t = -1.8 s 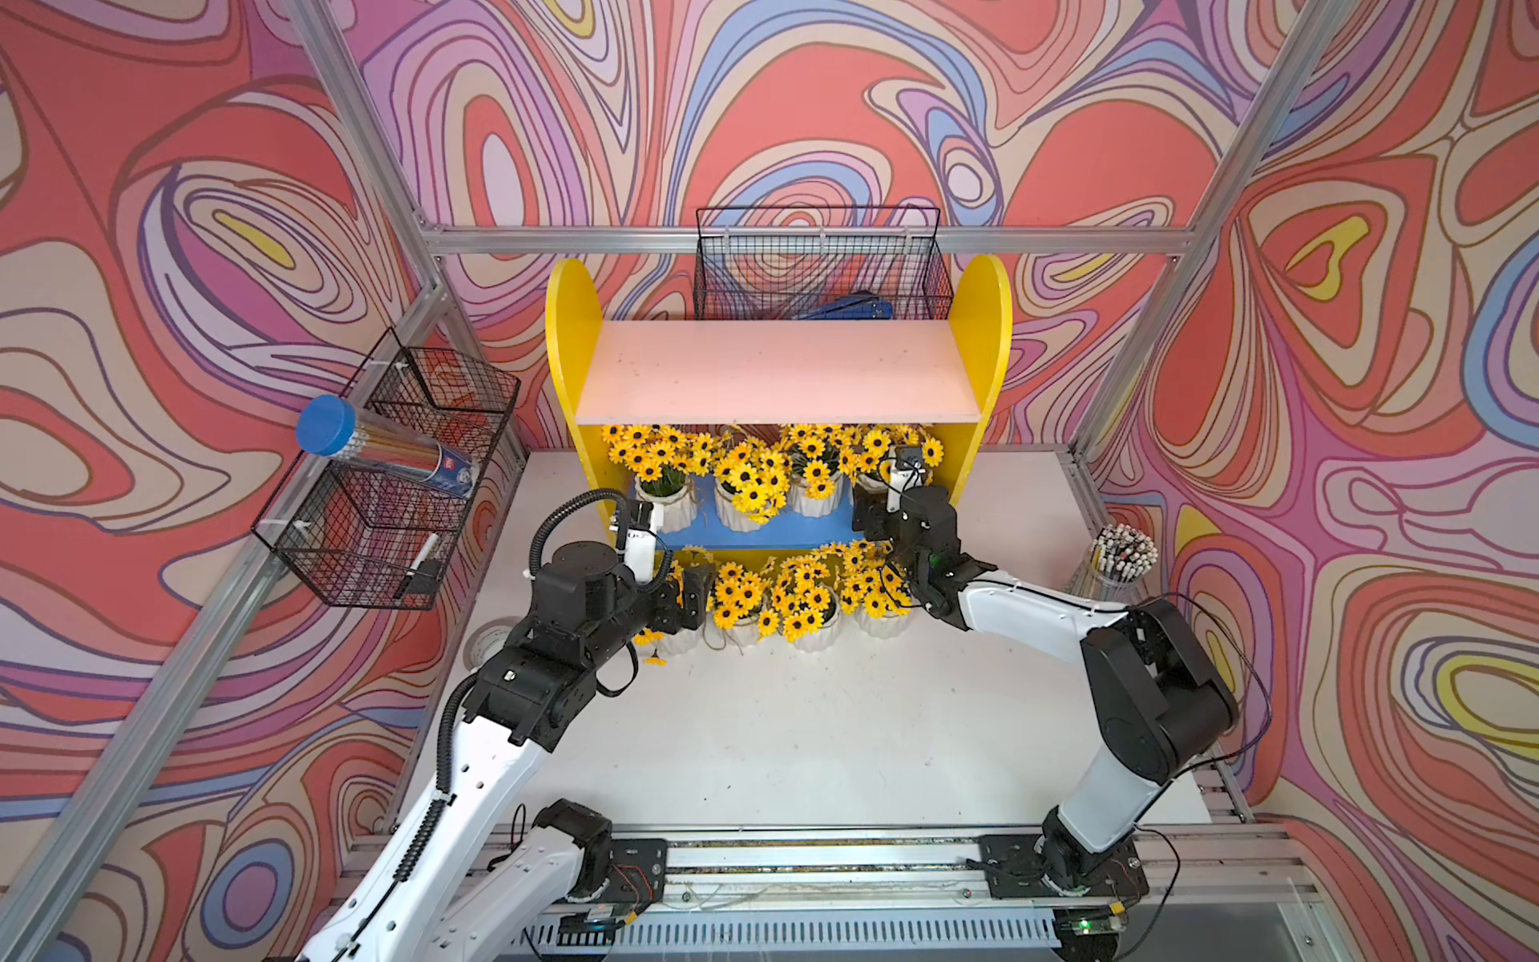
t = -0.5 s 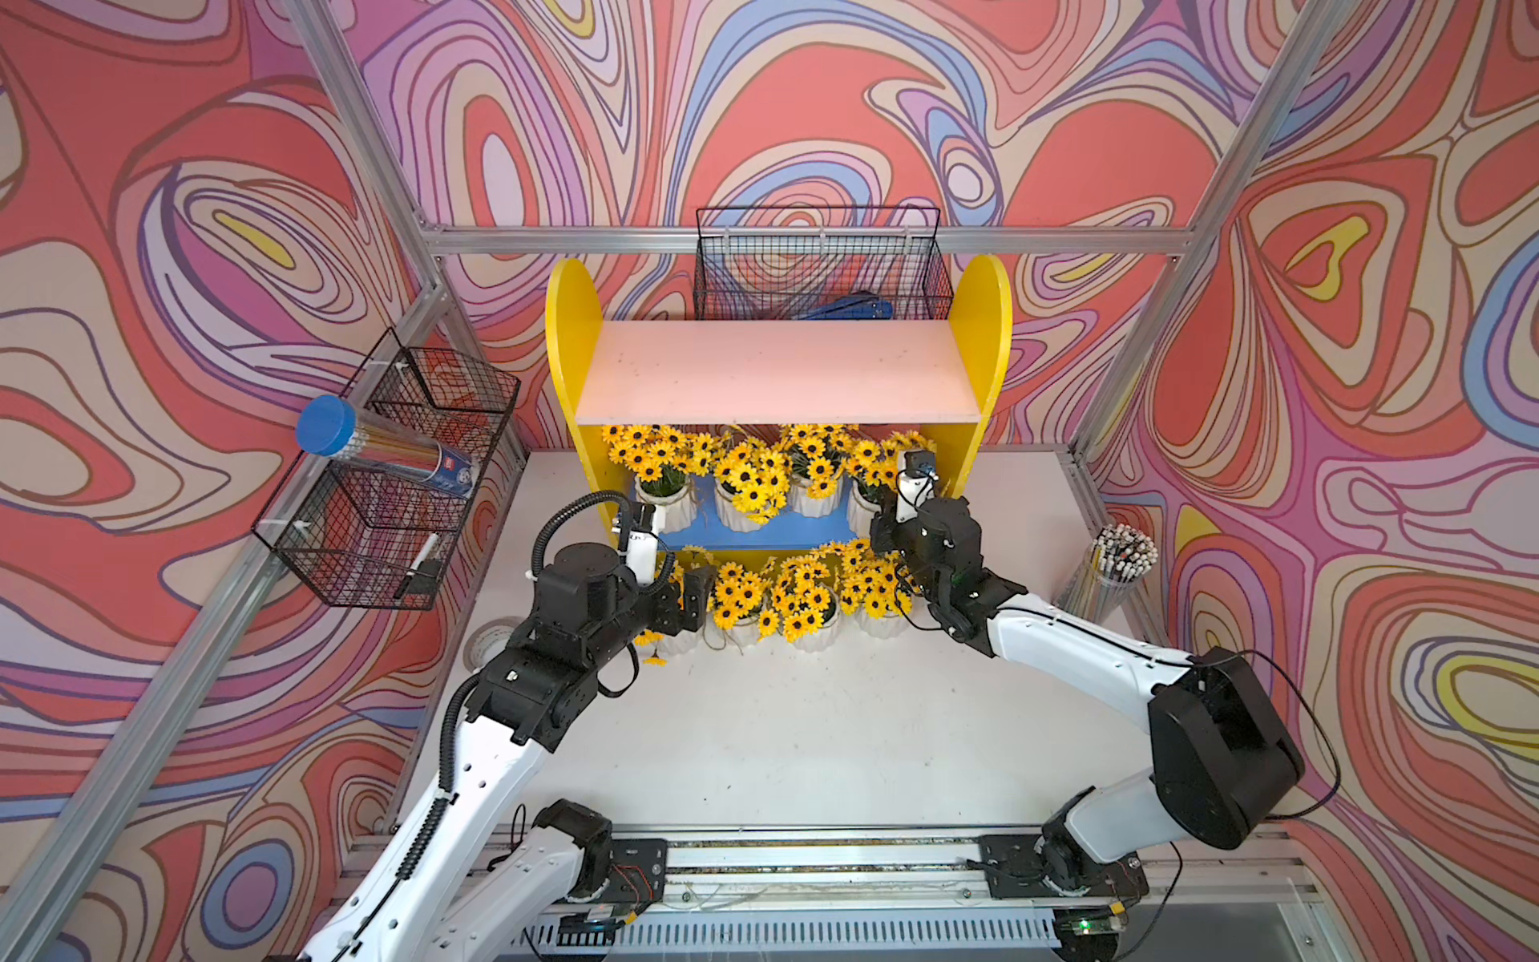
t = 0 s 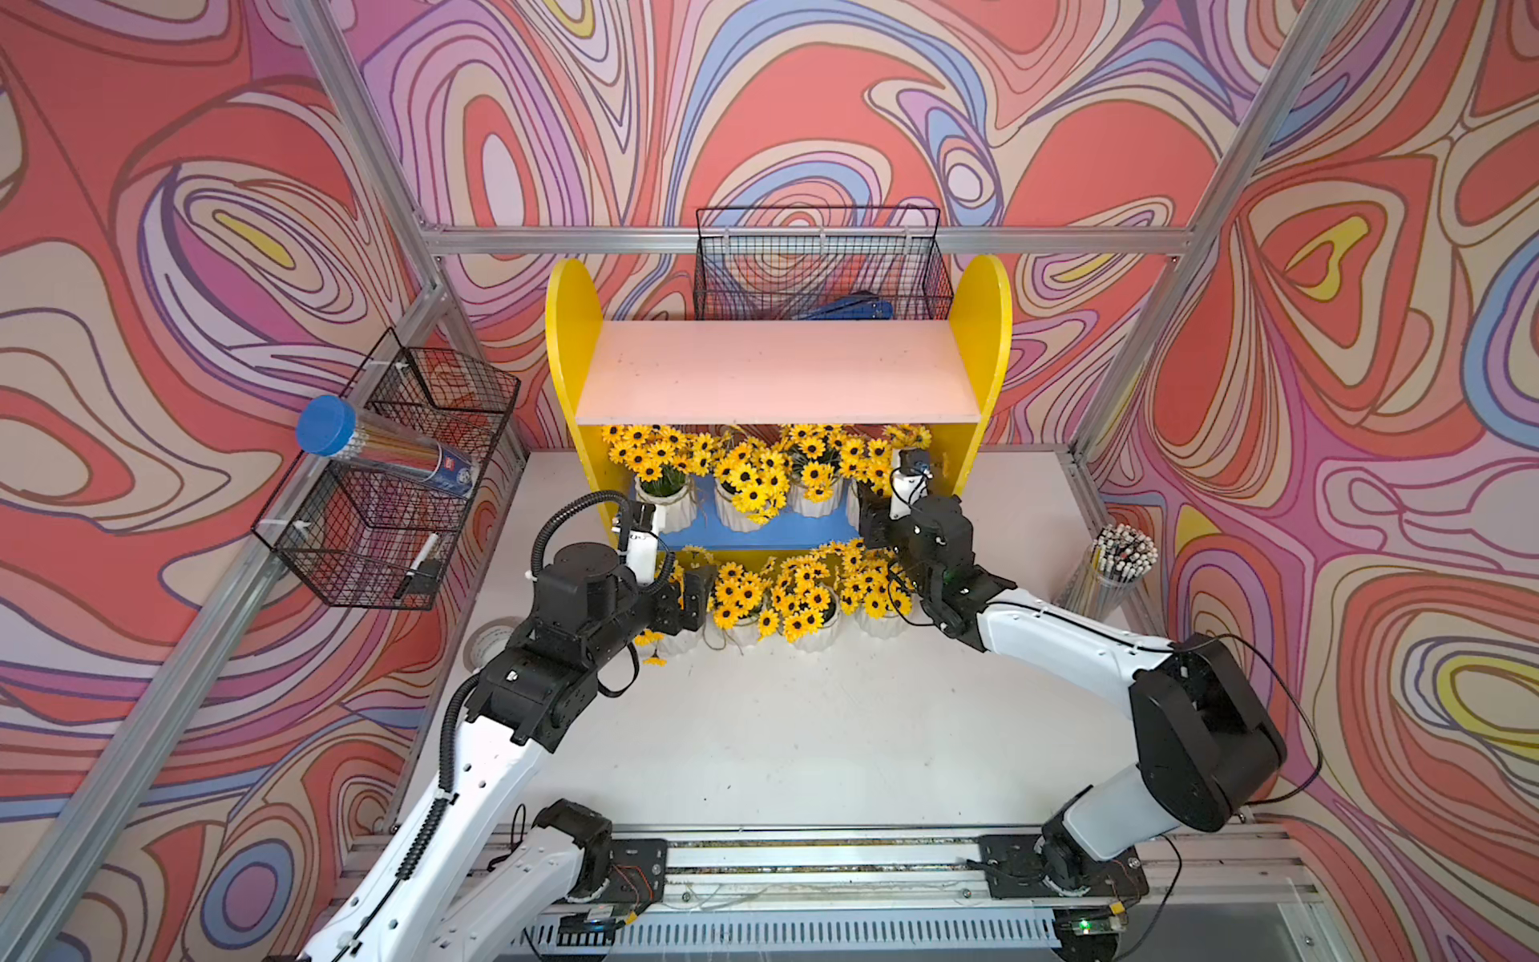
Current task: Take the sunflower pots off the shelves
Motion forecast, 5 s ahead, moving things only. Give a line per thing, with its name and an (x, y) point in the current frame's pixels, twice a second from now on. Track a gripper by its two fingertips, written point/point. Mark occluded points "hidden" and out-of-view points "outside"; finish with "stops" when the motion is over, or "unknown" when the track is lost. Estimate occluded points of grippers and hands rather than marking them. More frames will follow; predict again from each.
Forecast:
sunflower pot: (885, 476) (885, 476) (885, 476) (885, 476) (886, 476) (894, 479) (895, 508) (826, 596) (730, 677) (645, 705) (654, 690)
robot's left gripper: (655, 554)/(714, 569) (659, 555)/(717, 570) (659, 555)/(717, 570) (659, 555)/(717, 570) (659, 555)/(717, 570) (664, 556)/(722, 572) (691, 562)/(742, 582) (683, 559)/(738, 578) (590, 566)/(660, 564) (565, 612)/(636, 603) (578, 616)/(646, 610)
robot's right gripper: (860, 487)/(893, 482) (849, 506)/(906, 498) (846, 494)/(903, 487) (848, 485)/(901, 478) (848, 489)/(900, 480) (862, 484)/(917, 474) (878, 520)/(934, 506) (846, 582)/(900, 553) (707, 732)/(744, 676) (646, 736)/(682, 685) (638, 709)/(675, 662)

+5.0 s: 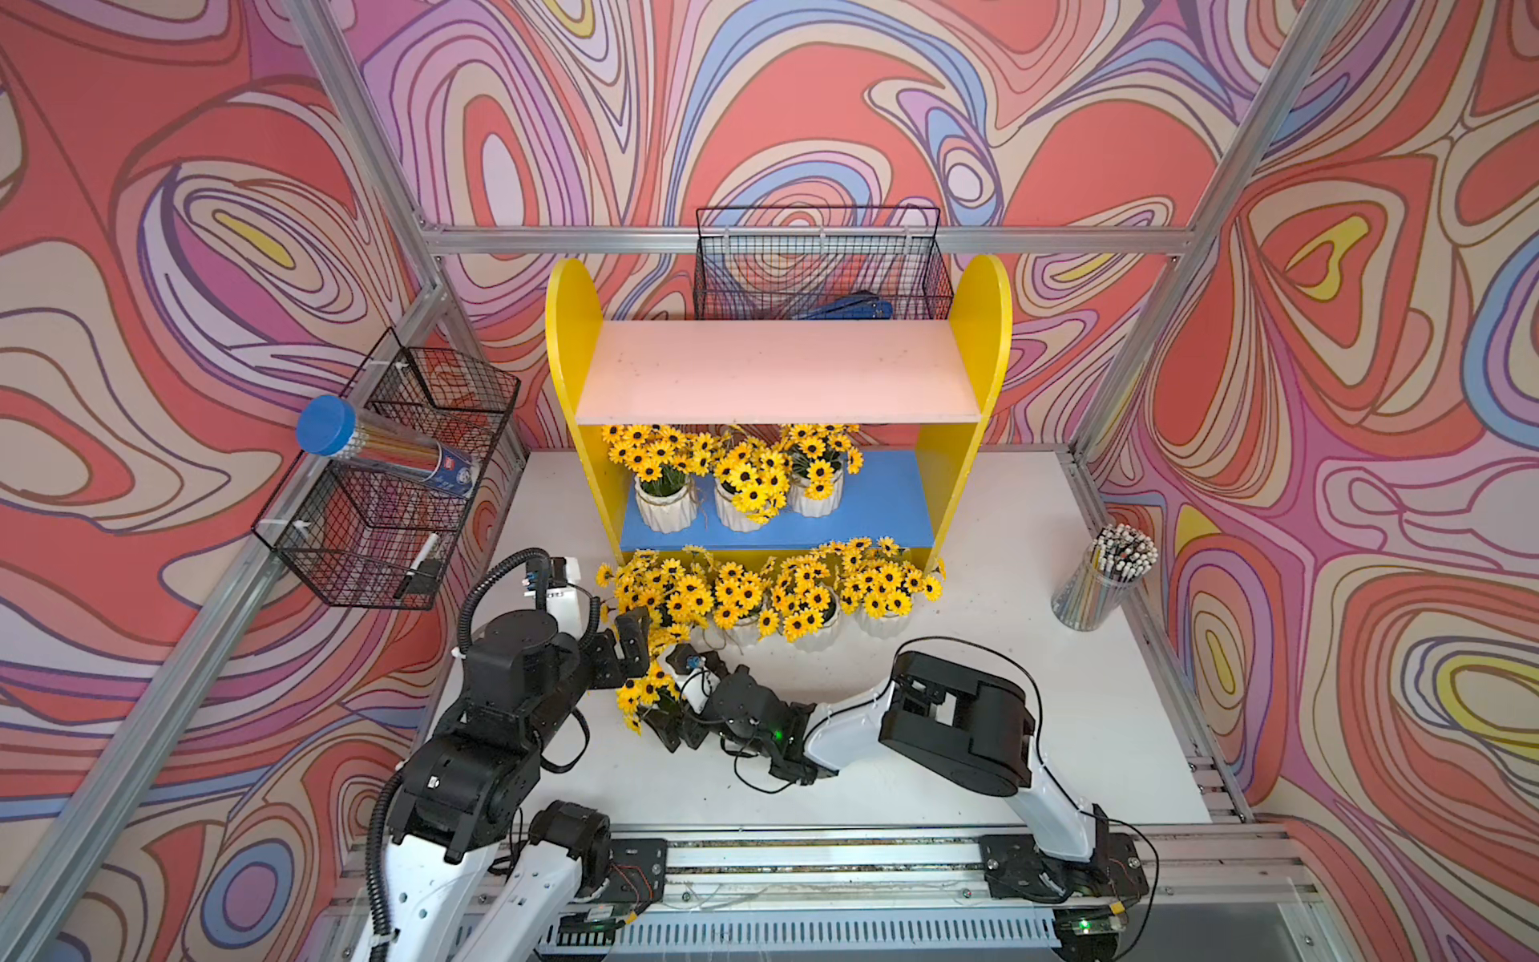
robot's left gripper: (579, 616)/(647, 610) (595, 616)/(660, 613) (609, 610)/(672, 609) (616, 605)/(679, 606) (625, 600)/(687, 603) (636, 594)/(697, 600) (678, 550)/(732, 561) stops
robot's right gripper: (638, 709)/(675, 662) (649, 722)/(685, 672) (658, 737)/(691, 684) (665, 741)/(696, 685) (697, 748)/(728, 691) (745, 728)/(784, 674) (815, 549)/(873, 520) (801, 520)/(854, 496) (798, 501)/(851, 480) (792, 486)/(844, 463) (786, 471)/(837, 449)

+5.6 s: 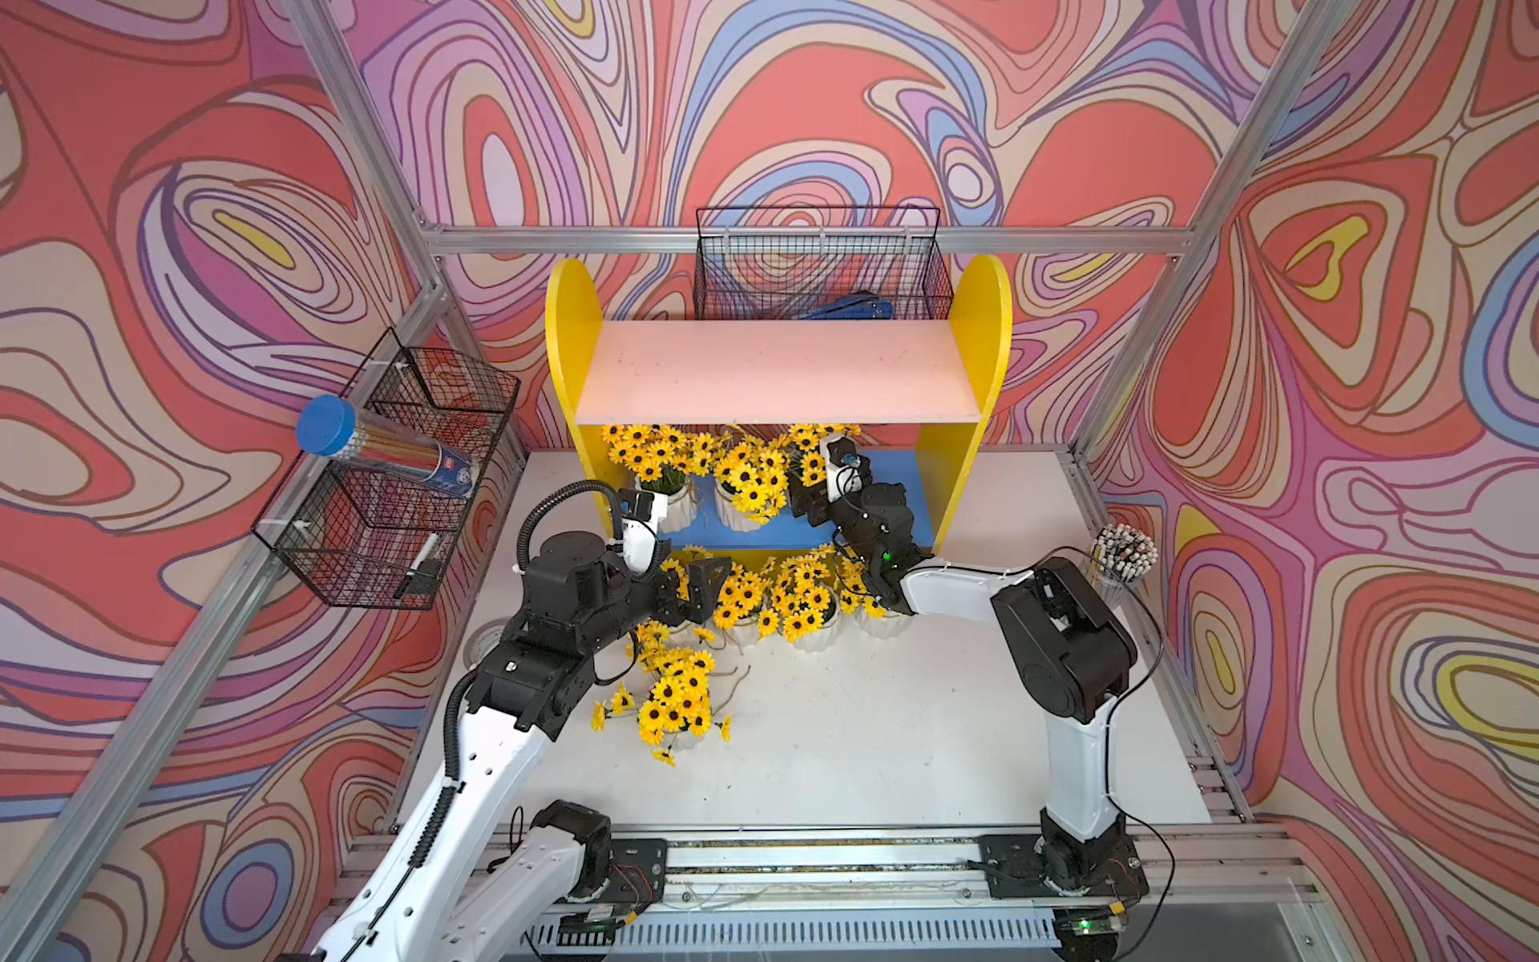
sunflower pot: (818, 469) (822, 469) (837, 471) (851, 475) (860, 482) (866, 498) (842, 585) (792, 679) (771, 696) (759, 689) (742, 682)
robot's left gripper: (673, 545)/(730, 562) (686, 550)/(740, 568) (728, 572)/(775, 599) (730, 564)/(777, 592) (721, 560)/(770, 590) (707, 559)/(760, 591) (679, 570)/(738, 597) (640, 595)/(705, 613) (646, 590)/(710, 603) stops
robot's right gripper: (784, 468)/(829, 448) (791, 479)/(835, 457) (806, 477)/(853, 456) (823, 485)/(872, 464) (817, 496)/(866, 472) (830, 507)/(883, 481) (815, 605)/(867, 565) (766, 712)/(807, 667) (749, 723)/(790, 682) (736, 718)/(778, 680) (716, 697)/(758, 660)

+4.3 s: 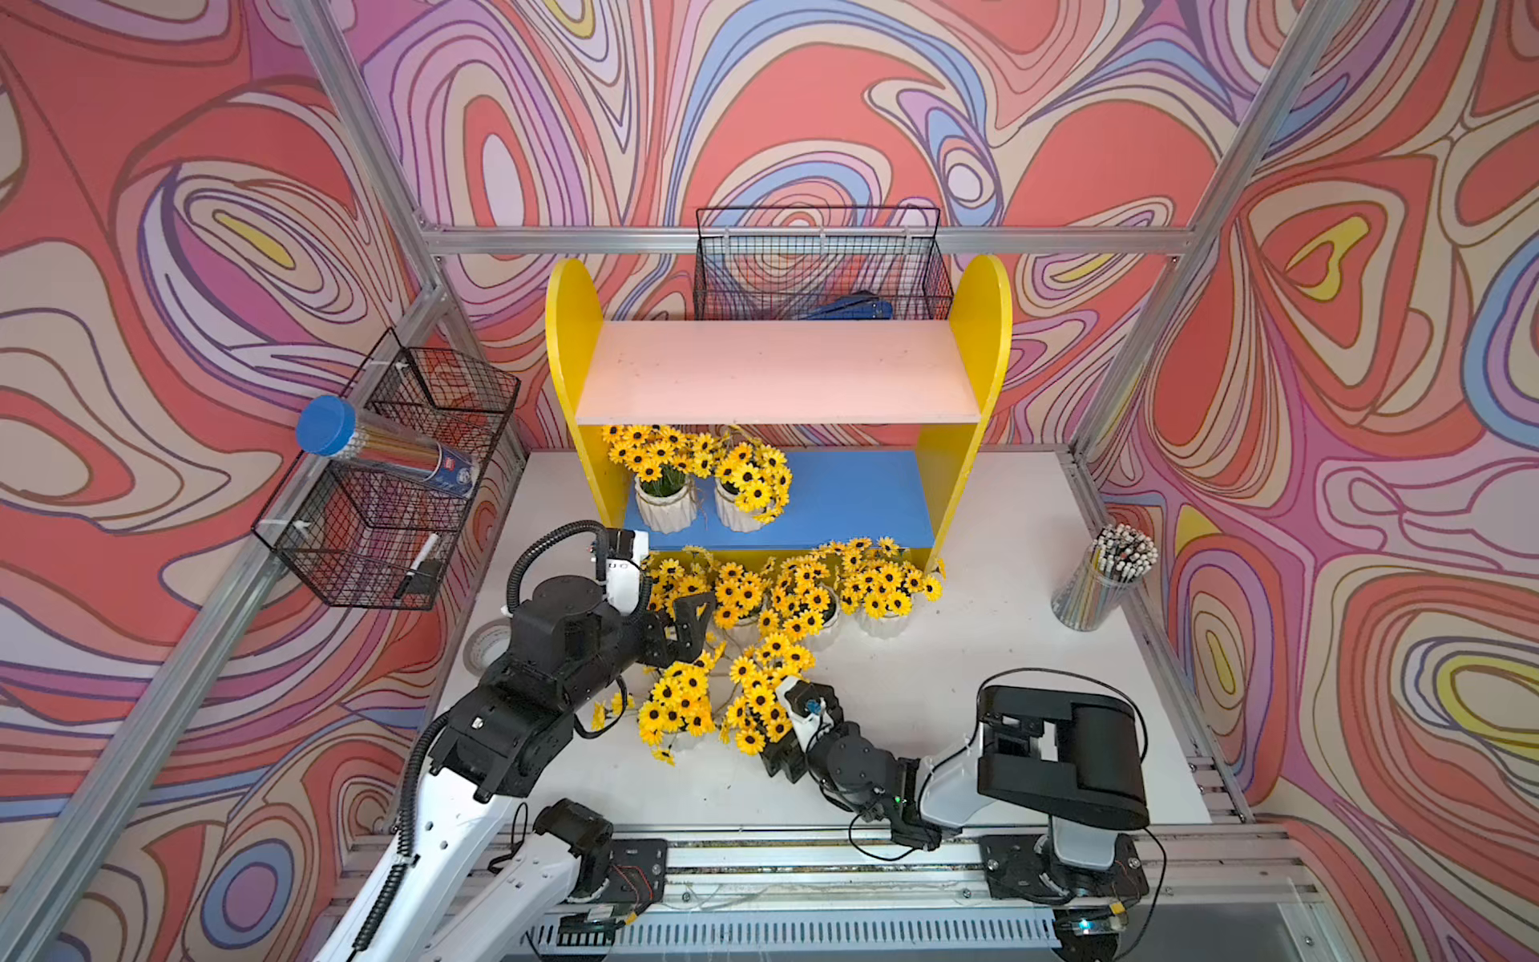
sunflower pot: (767, 693) (747, 685) (737, 677) (744, 682) (748, 688) stops
robot's left gripper: (651, 587)/(713, 596) (643, 586)/(706, 595) (638, 587)/(704, 597) (643, 586)/(708, 598) (651, 586)/(715, 600) (656, 587)/(719, 602) (660, 585)/(722, 601) (650, 574)/(716, 586) (599, 550)/(665, 542) (640, 561)/(690, 562) (682, 561)/(715, 568)
robot's right gripper: (745, 721)/(787, 682) (719, 706)/(761, 668) (710, 692)/(752, 656) (725, 704)/(772, 663) (734, 722)/(778, 675) (745, 738)/(786, 689) (779, 745)/(821, 698) (806, 700)/(856, 654) (774, 579)/(828, 543) (737, 531)/(788, 501) (724, 509)/(774, 483)

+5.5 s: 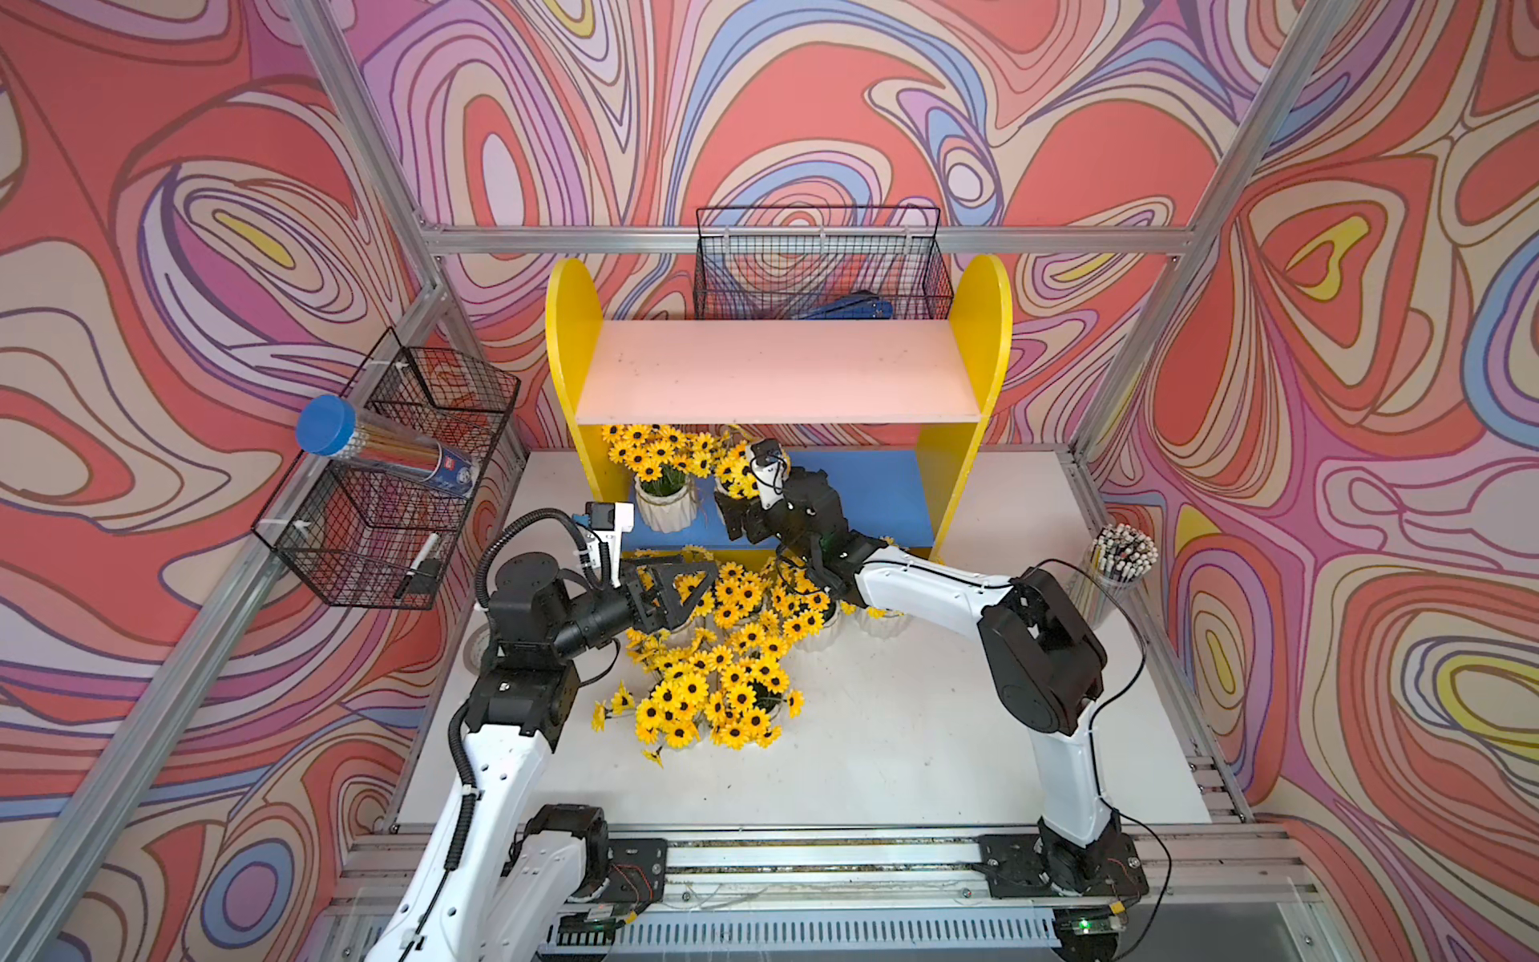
sunflower pot: (745, 481) (748, 481) (751, 481) (754, 481) (766, 481) (780, 481) (797, 492) (813, 549) (849, 629) (839, 659) (824, 673)
robot's left gripper: (684, 561)/(716, 568) (685, 562)/(717, 568) (685, 562)/(717, 568) (685, 562)/(717, 568) (689, 563)/(721, 568) (699, 564)/(732, 572) (702, 565)/(740, 576) (702, 570)/(739, 584) (717, 583)/(757, 603) stops
robot's right gripper: (716, 495)/(766, 470) (717, 490)/(764, 468) (718, 493)/(763, 469) (727, 496)/(773, 470) (739, 504)/(786, 479) (752, 487)/(802, 462) (773, 507)/(823, 481) (789, 569)/(844, 531) (833, 663)/(884, 630) (820, 688)/(868, 660) (809, 696)/(855, 670)

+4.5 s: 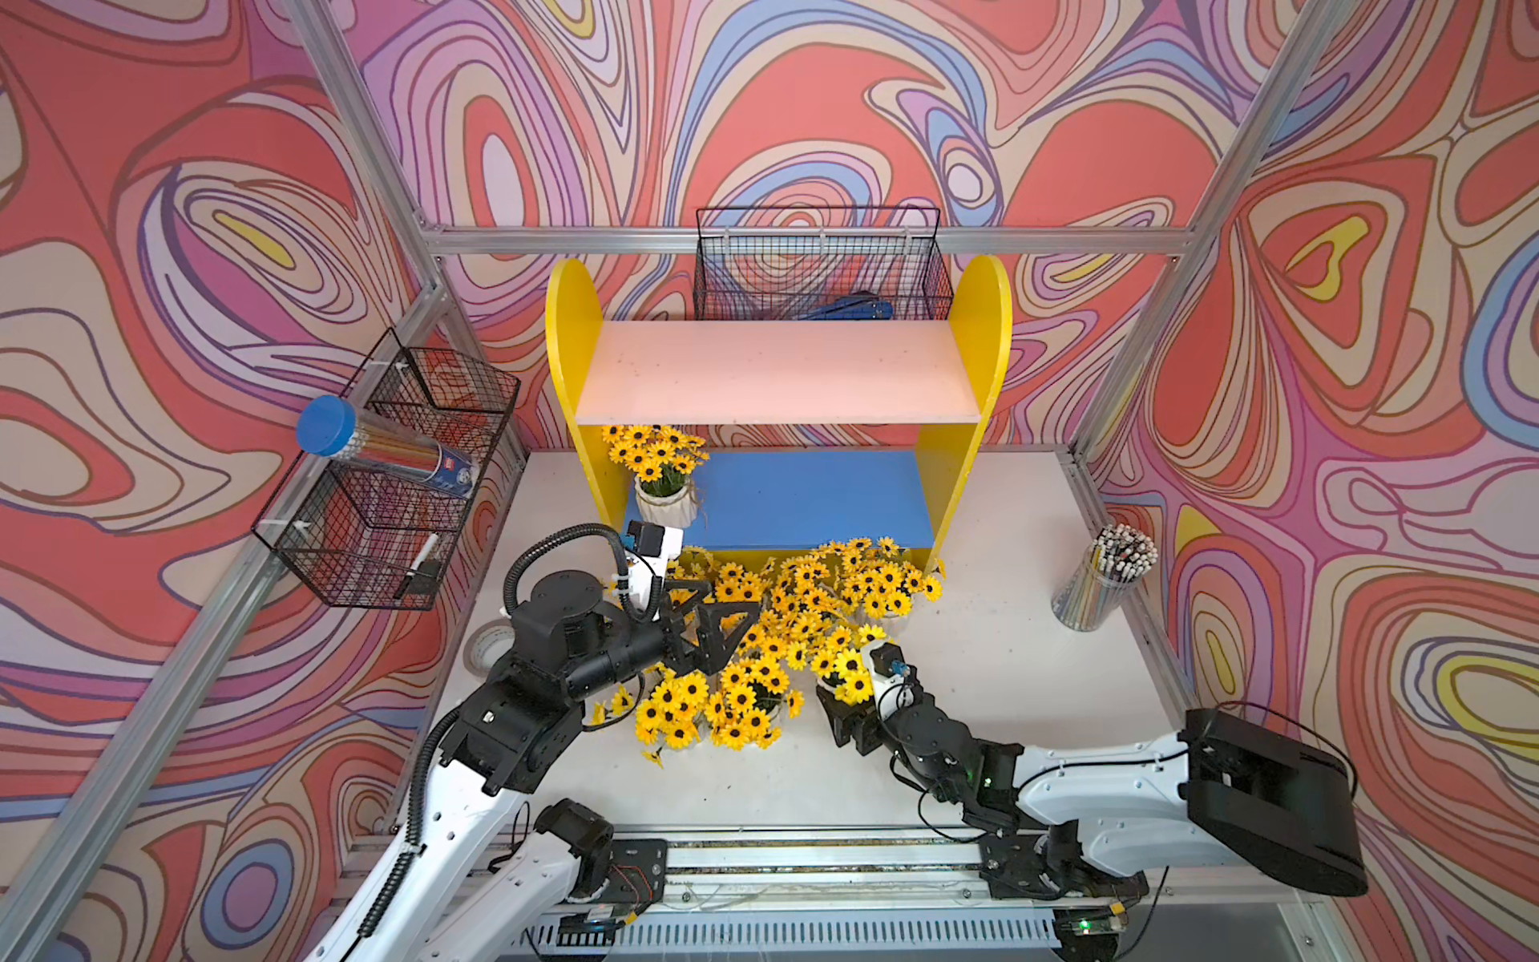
sunflower pot: (839, 659) (824, 673) (815, 681) (815, 681) (812, 682) (817, 687) (827, 694) (833, 697) (825, 690) stops
robot's left gripper: (711, 586)/(758, 608) (706, 584)/(756, 604) (700, 580)/(751, 598) (691, 582)/(742, 600) (682, 584)/(733, 605) (677, 590)/(727, 614) (680, 599)/(729, 624) (678, 600)/(728, 629) (672, 587)/(730, 615) (640, 546)/(710, 557) (618, 541)/(686, 537)
robot's right gripper: (820, 688)/(868, 660) (809, 696)/(855, 670) (793, 706)/(839, 675) (796, 699)/(842, 675) (794, 708)/(844, 682) (803, 728)/(854, 697) (822, 745)/(873, 713) (843, 753)/(889, 731) (846, 738)/(893, 716) (840, 732)/(890, 712) (887, 686)/(948, 684)

